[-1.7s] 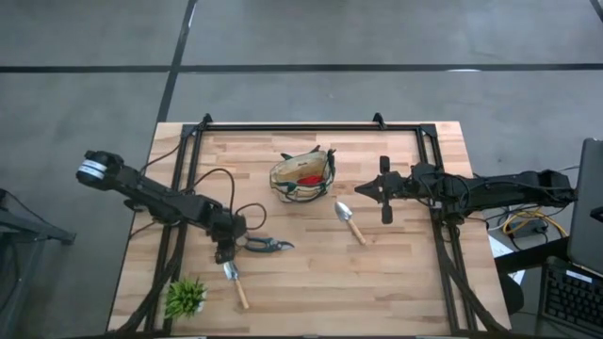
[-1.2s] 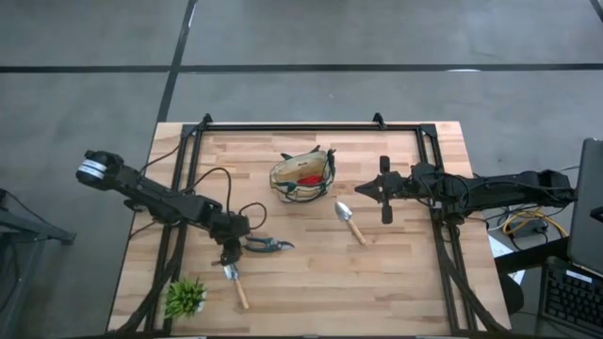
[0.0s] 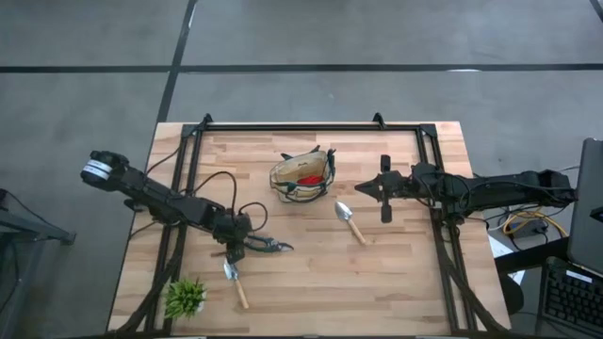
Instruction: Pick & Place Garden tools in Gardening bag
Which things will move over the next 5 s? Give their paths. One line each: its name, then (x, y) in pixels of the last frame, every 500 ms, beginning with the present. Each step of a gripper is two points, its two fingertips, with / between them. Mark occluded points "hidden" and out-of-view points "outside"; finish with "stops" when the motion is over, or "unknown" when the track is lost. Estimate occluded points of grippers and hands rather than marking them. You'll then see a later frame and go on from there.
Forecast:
teal pruning shears: (268, 245) (269, 246) (269, 231) (272, 204) (269, 187) (267, 175) (269, 174) (273, 175) (276, 183) stops
robot's left gripper: (242, 242)/(243, 246) (244, 243)/(244, 243) (249, 214)/(249, 214) (259, 195)/(259, 195) (263, 184)/(263, 185) (260, 168)/(260, 168) (264, 166)/(264, 166) (269, 172)/(269, 173) (272, 181)/(272, 181) (266, 190)/(267, 190) (267, 182)/(267, 183)

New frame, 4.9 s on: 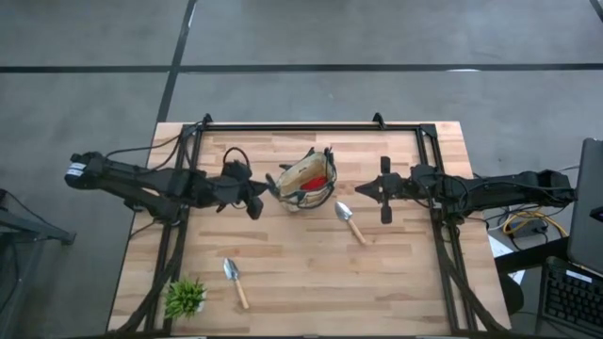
robot's left gripper: (266, 184)/(267, 185) (270, 189)/(271, 190) (267, 185)/(268, 185) (263, 183)/(264, 183) (266, 179)/(267, 181) (269, 187)/(273, 194) (273, 201)/(276, 211) (285, 214)/(285, 225) (308, 218)/(308, 231) (322, 207)/(321, 221) (316, 206)/(316, 221)
robot's right gripper: (354, 190)/(354, 190) (354, 189)/(354, 189) (354, 189)/(354, 189) (354, 189)/(354, 189) (354, 189)/(354, 189) (354, 190)/(354, 190) (355, 191)/(355, 191) (358, 203)/(358, 203) (364, 216)/(364, 212) (355, 223)/(357, 217) (349, 226)/(352, 220)

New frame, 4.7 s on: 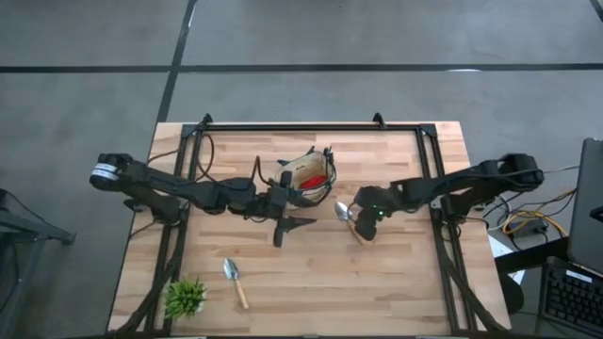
wide trowel with wooden handle: (350, 222) (351, 221) (351, 220) (349, 224) (346, 237) (344, 238) (343, 236) (342, 235) (336, 235) (323, 220) (310, 206)
robot's left gripper: (317, 204)/(316, 219) (317, 206)/(316, 220) (316, 206)/(315, 220) (315, 212)/(313, 227) (317, 217)/(314, 232) (325, 226)/(321, 242) (335, 235)/(331, 248) (334, 240)/(334, 242) (333, 231)/(332, 232) (320, 190)/(320, 191) (318, 185)/(319, 186)
robot's right gripper: (355, 223)/(357, 218) (351, 226)/(354, 220) (353, 223)/(354, 221) (353, 231)/(353, 228) (348, 243)/(346, 240) (344, 245)/(341, 241) (343, 243)/(340, 239) (343, 243)/(340, 240) (343, 236)/(339, 228) (343, 206)/(344, 198) (343, 207)/(343, 200)

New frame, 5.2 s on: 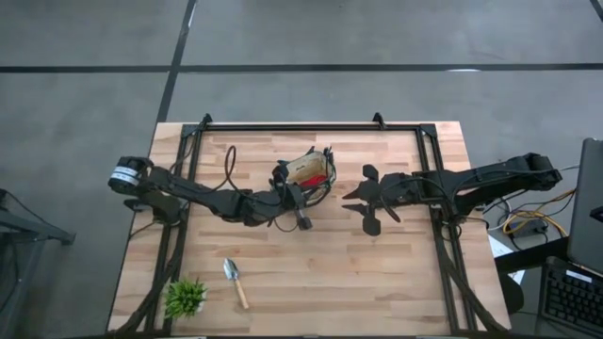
wide trowel with wooden handle: (305, 200) (304, 196) hidden hidden hidden hidden (292, 201) stops
robot's left gripper: (318, 185)/(319, 186) (316, 181)/(316, 182) (316, 185)/(316, 186) (312, 188)/(313, 192) (314, 191)/(317, 201) (280, 235)/(282, 245) (247, 249)/(248, 259) (233, 253)/(233, 262) (234, 256)/(234, 265) (232, 262)/(232, 271) (229, 271)/(230, 280)

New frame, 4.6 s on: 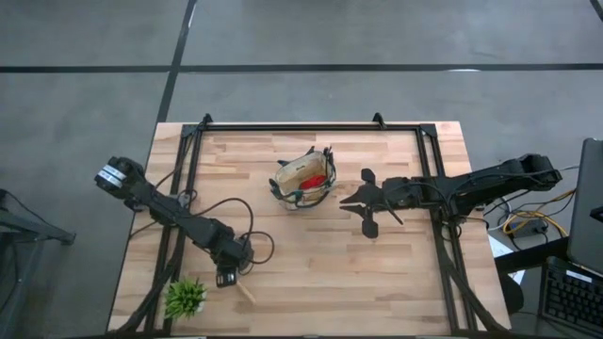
narrow trowel with wooden handle: (237, 282) hidden hidden (243, 285) (248, 281) (249, 277) (246, 278) (245, 278) (245, 277) (248, 272) (256, 260)
robot's left gripper: (231, 263)/(231, 272) (229, 272)/(230, 281) (230, 279)/(231, 283) (239, 279)/(239, 280) (254, 269)/(254, 269) (247, 281)/(248, 284) (250, 293)/(253, 303) (244, 292)/(247, 302) (242, 283)/(245, 293) (239, 271)/(241, 278) (247, 264)/(248, 264)

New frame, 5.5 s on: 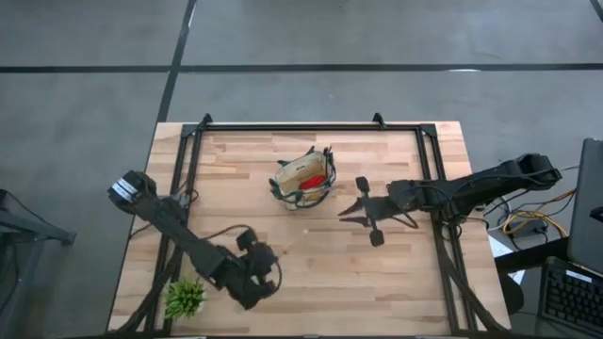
narrow trowel with wooden handle: (286, 249) (312, 230) (315, 209) (317, 201) (318, 203) (318, 203) (315, 203) (311, 203) (305, 202) (303, 204) (306, 218)
robot's left gripper: (277, 258)/(278, 259) (302, 244)/(302, 244) (308, 221)/(308, 221) (309, 214)/(309, 214) (309, 218)/(309, 218) (309, 221)/(309, 222) (308, 222)/(308, 223) (309, 227)/(309, 228) stops
robot's right gripper: (339, 219)/(338, 216) (345, 241)/(343, 238) (346, 234)/(346, 232) (323, 228)/(324, 226) (310, 226)/(310, 224) (310, 225)/(310, 225) (312, 228)/(312, 227) (313, 226)/(313, 226) (313, 224)/(313, 224) stops

